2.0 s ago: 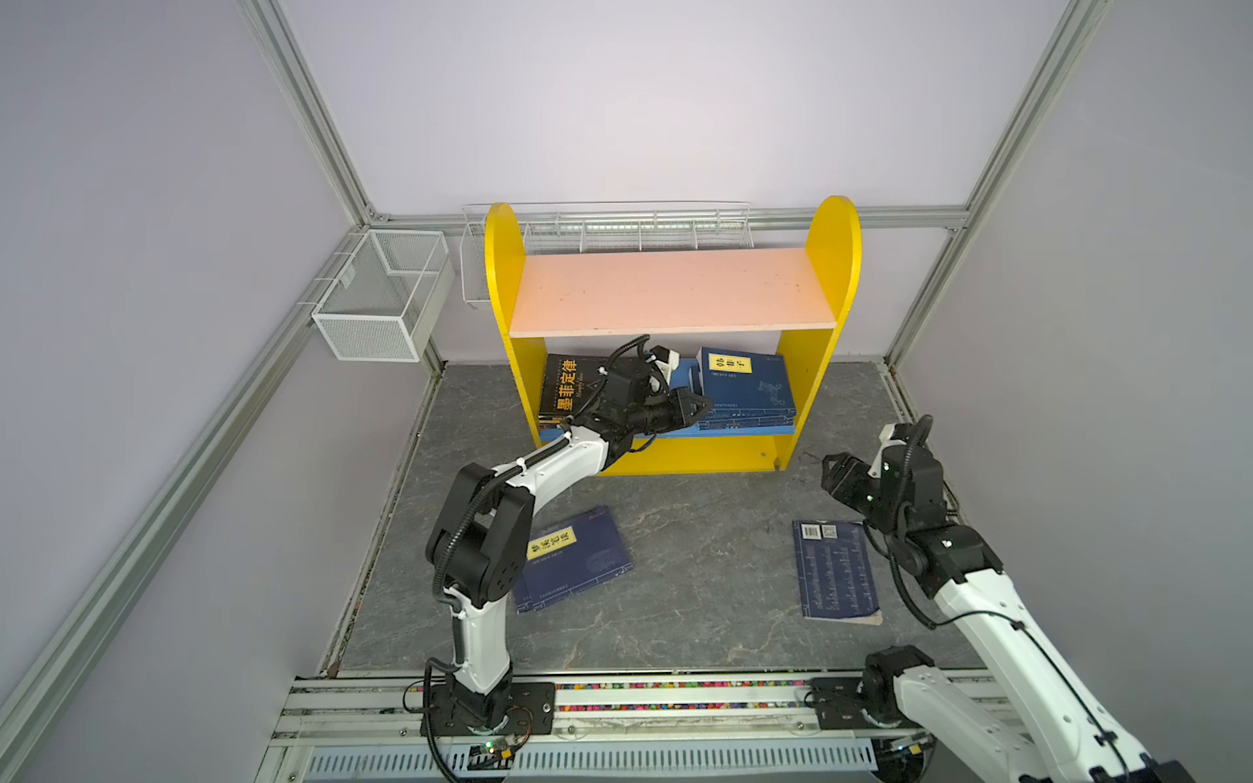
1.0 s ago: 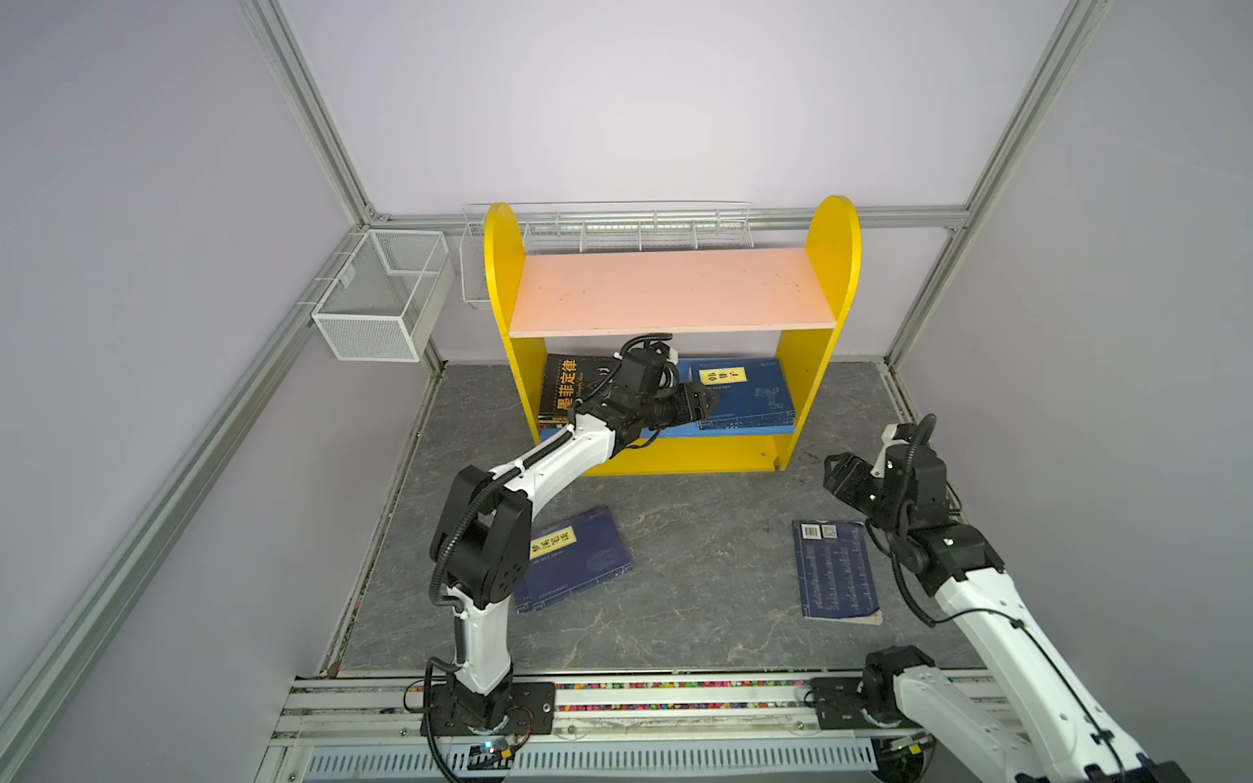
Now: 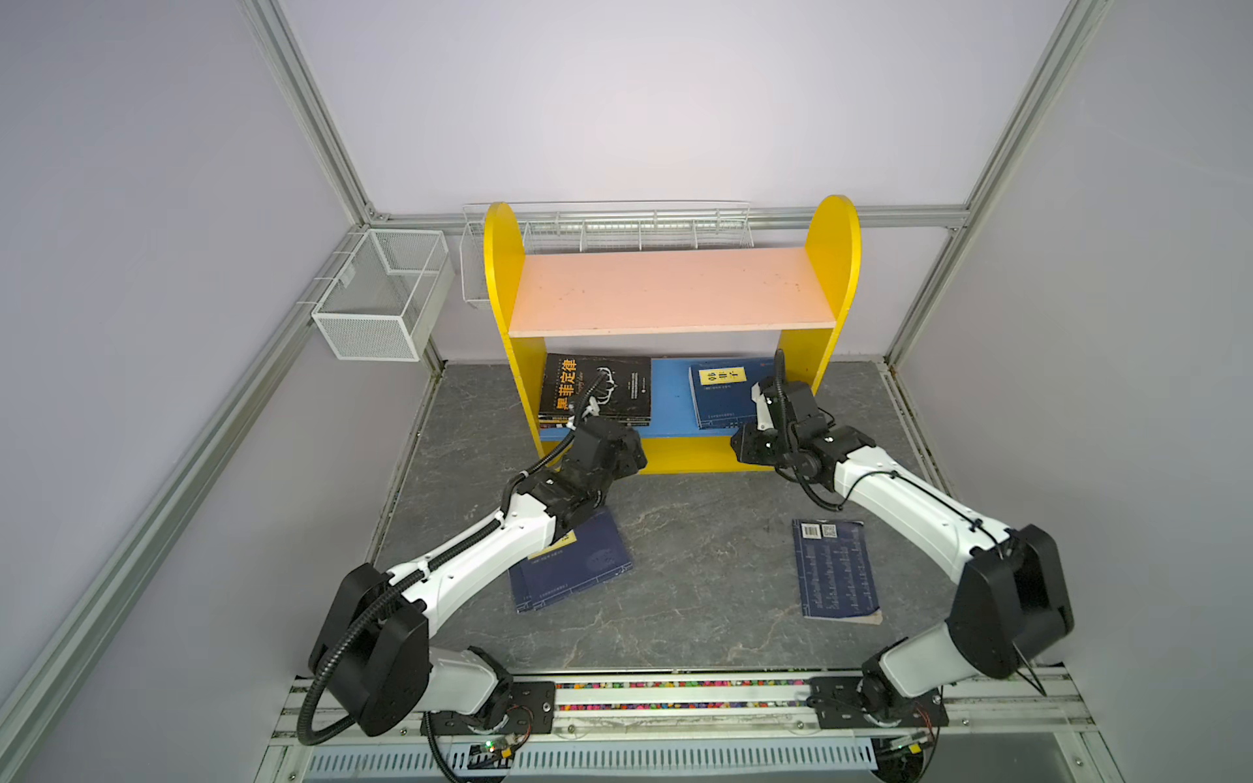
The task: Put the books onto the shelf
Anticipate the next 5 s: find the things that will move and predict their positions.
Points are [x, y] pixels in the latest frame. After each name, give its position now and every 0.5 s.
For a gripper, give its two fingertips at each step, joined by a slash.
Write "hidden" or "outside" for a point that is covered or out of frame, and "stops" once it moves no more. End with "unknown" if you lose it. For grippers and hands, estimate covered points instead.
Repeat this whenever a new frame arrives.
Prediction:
plain navy book with yellow label: [568, 556] [568, 556] [568, 556] [569, 555] [571, 554] [572, 548] [600, 515] [643, 471] [669, 446] [677, 440] [679, 433]
left gripper: [642, 450]/[636, 466] [608, 465]/[600, 481] [570, 476]/[559, 491] [560, 499]/[548, 514] [559, 526]/[545, 540] [561, 533]/[547, 549] [574, 513]/[564, 531] [590, 480]/[587, 503] [614, 469]/[609, 496] [622, 467]/[616, 494] [631, 463]/[624, 490]
right gripper: [734, 435]/[736, 456] [724, 423]/[726, 443] [688, 451]/[696, 470] [656, 489]/[664, 505] [626, 527]/[633, 538] [622, 525]/[628, 534] [647, 494]/[652, 502] [682, 462]/[685, 469] [706, 444]/[708, 451] [714, 439]/[716, 446] [717, 434]/[719, 440]

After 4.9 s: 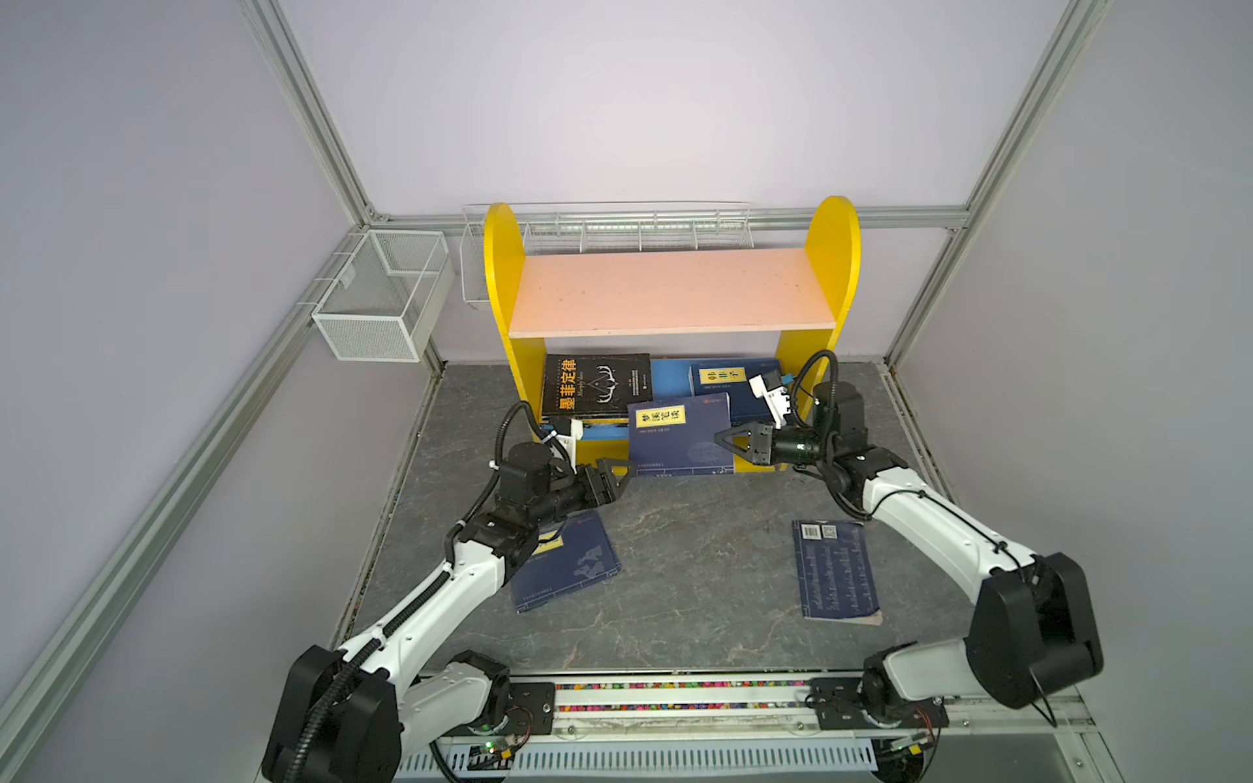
plain navy book with yellow label: [679, 435] [679, 429] [686, 421] [705, 401] [729, 380] [745, 379] [743, 384] stops
left gripper: [626, 464]/[621, 491] [642, 462]/[634, 485] [649, 450]/[644, 463] [671, 429]/[667, 437] [697, 405]/[694, 413] [715, 401]/[712, 410] [726, 403]/[723, 412] [730, 403]/[728, 416] [731, 405]/[728, 423] [734, 431]/[728, 452] [734, 511]/[721, 529]
right gripper: [717, 435]/[718, 440] [718, 431]/[720, 438] [725, 425]/[727, 433] [772, 418]/[773, 436] [820, 419]/[820, 448] [830, 427]/[830, 456] [830, 429]/[830, 459] [830, 432]/[830, 462] [832, 439]/[831, 467] [841, 475]/[835, 498] [830, 530]/[834, 548]

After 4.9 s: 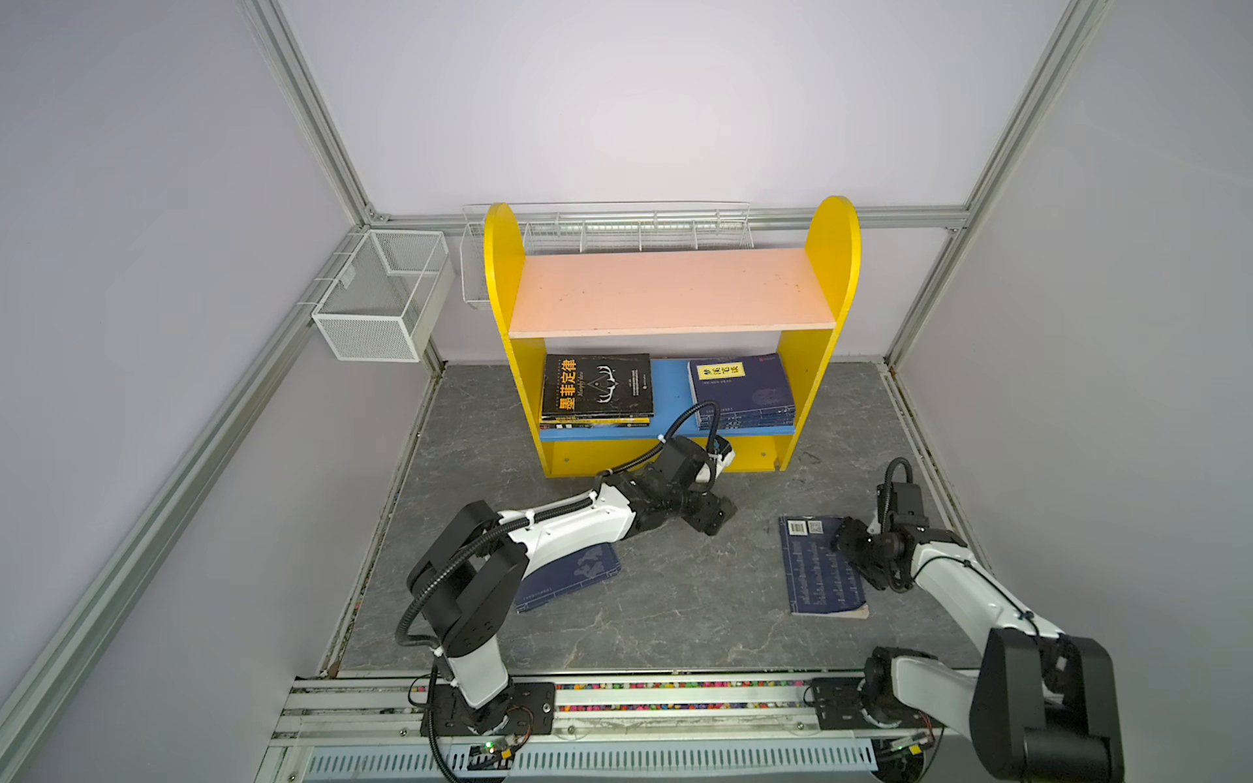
navy book with QR code on back: [822, 566] [768, 556] [746, 551] [743, 541] [737, 527] [736, 500] [735, 486] [739, 489] [743, 493] [734, 471] [713, 422]
left gripper: [736, 509]/[722, 527] [722, 524]/[708, 545] [717, 541]/[703, 561] [718, 544]/[703, 564] [698, 514]/[684, 534] [688, 507]/[677, 541] [709, 512]/[698, 536] [723, 515]/[716, 533] [737, 518]/[734, 531] [718, 486]/[719, 497] [694, 450]/[693, 460]
right gripper: [838, 530]/[842, 550] [779, 523]/[783, 537] [753, 525]/[757, 535] [746, 519]/[749, 527] [749, 509]/[751, 517] [754, 481]/[756, 487] [754, 466]/[756, 472] [756, 466]/[758, 472] [757, 466]/[759, 472] [780, 455]/[790, 470] [765, 461]/[781, 480]

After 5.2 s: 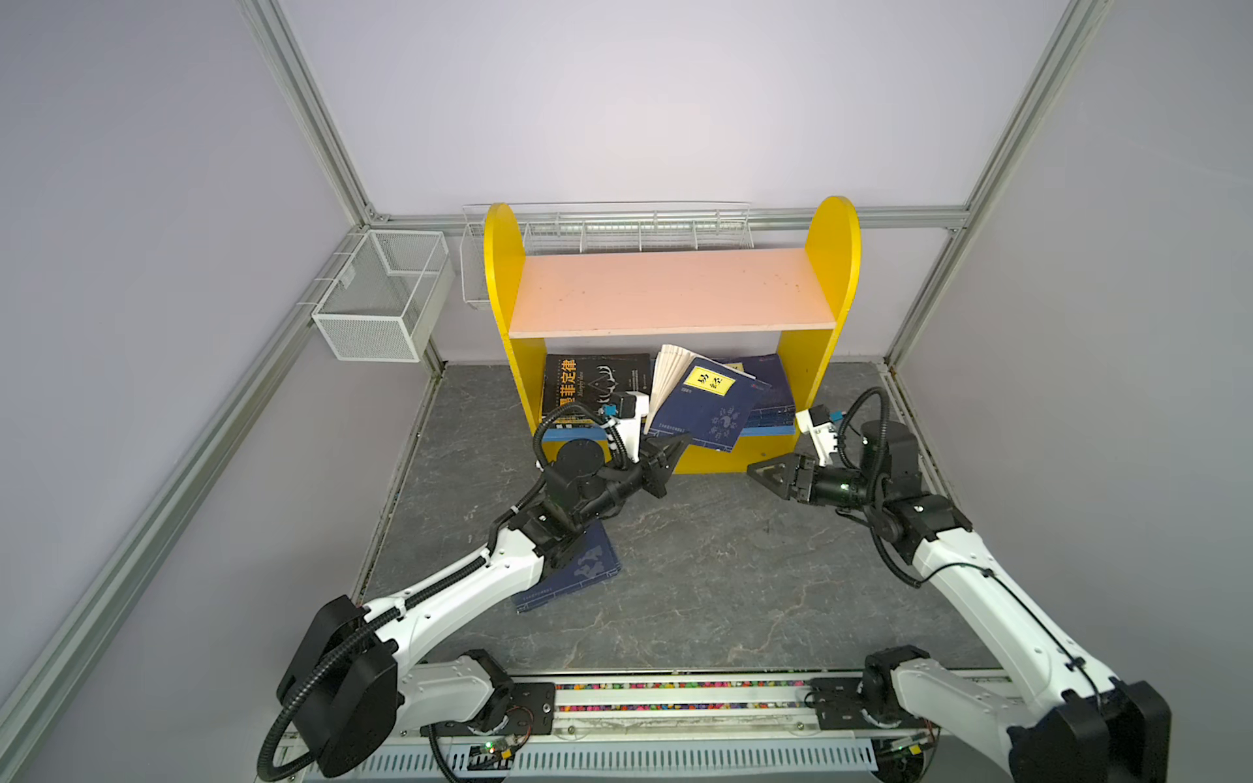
navy book with QR code on back: [703, 397] [717, 384] [709, 378] [713, 395] [720, 411] [722, 406] [728, 381] [752, 378] stops
left gripper: [685, 437]/[683, 446] [701, 419]/[697, 429] [701, 422]/[698, 431] [684, 435]/[680, 444] [674, 439]/[670, 448] [679, 432]/[675, 440] [691, 404]/[687, 414] [713, 393]/[711, 403] stops
right gripper: [748, 468]/[765, 487] [746, 427]/[760, 448] [748, 408]/[755, 421] [760, 419]/[764, 428] [767, 430]/[771, 438] [776, 432]/[782, 444] [802, 434]/[813, 458] [824, 442]/[832, 468] stops

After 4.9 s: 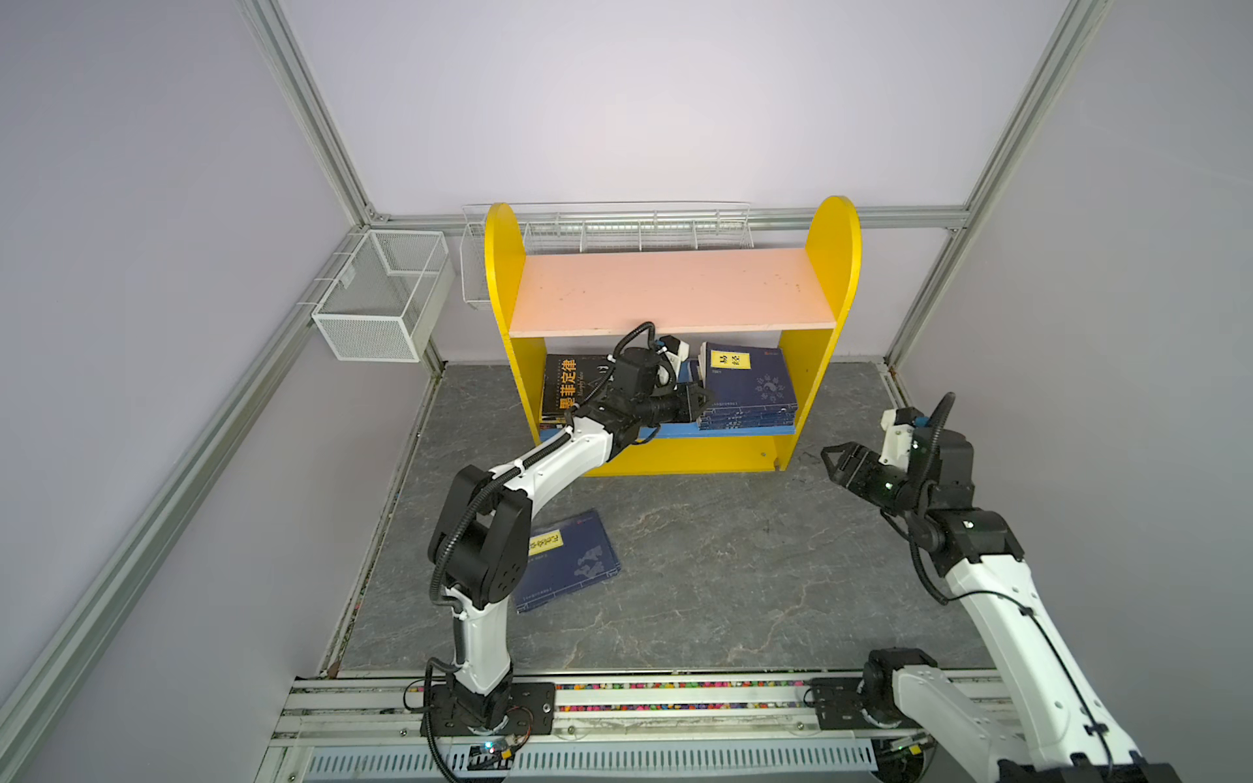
navy floral book with long yellow label: [562, 560] [562, 560] [562, 560] [562, 560] [562, 560] [562, 560] [562, 560] [562, 560] [595, 542] [605, 542] [614, 542]
left gripper: [713, 395]/[711, 405] [713, 395]/[711, 407] [715, 390]/[713, 409] [690, 406]/[686, 426] [592, 456]/[586, 476] [536, 521]/[526, 541] [544, 534]/[533, 552] [544, 548]/[533, 562] [566, 530]/[556, 548] [575, 533]/[565, 550] [582, 533]/[573, 551]
right gripper: [820, 450]/[830, 478] [820, 450]/[830, 478] [818, 452]/[828, 480] [764, 455]/[775, 478] [717, 433]/[725, 455] [704, 423]/[710, 443] [699, 435]/[707, 454] [626, 534]/[642, 548] [629, 534]/[638, 546] [643, 533]/[653, 545] [654, 532]/[666, 544]

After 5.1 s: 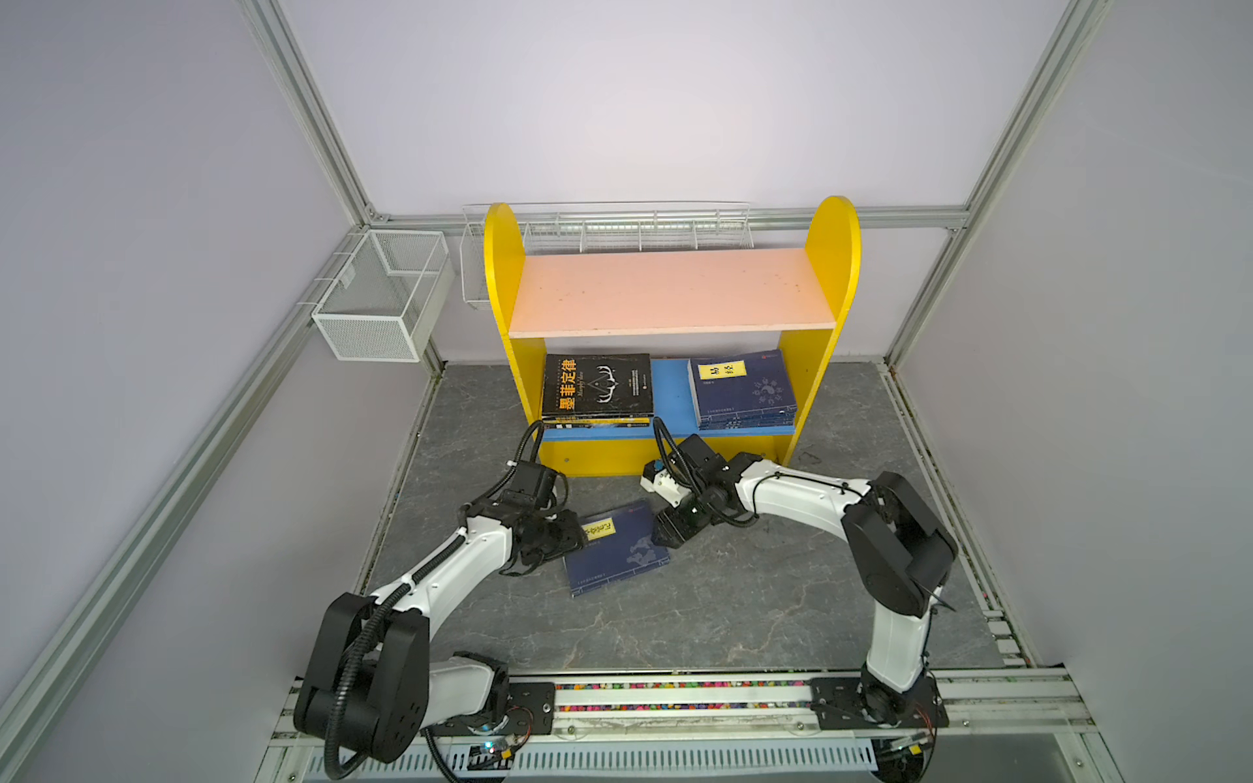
navy floral book with long yellow label: [615, 542] [625, 541] [634, 535] [634, 521] [630, 505] [638, 491] [637, 474] [645, 455] [664, 428] [672, 404] [675, 396]
left gripper: [583, 532]/[574, 550] [588, 533]/[581, 551] [597, 527]/[592, 542] [601, 519]/[598, 531] [603, 511]/[601, 522] [609, 509]/[607, 518] [609, 499]/[606, 509] [608, 489]/[606, 509] [602, 476]/[603, 509] [626, 452]/[619, 485] [648, 442]/[640, 461]
right gripper: [654, 532]/[666, 544] [657, 532]/[670, 544] [667, 528]/[679, 540] [674, 518]/[687, 530] [683, 502]/[698, 517] [691, 480]/[703, 498] [685, 465]/[702, 482] [692, 442]/[707, 455] [717, 416]/[723, 425] [729, 399]/[733, 406] [730, 391]/[734, 399]

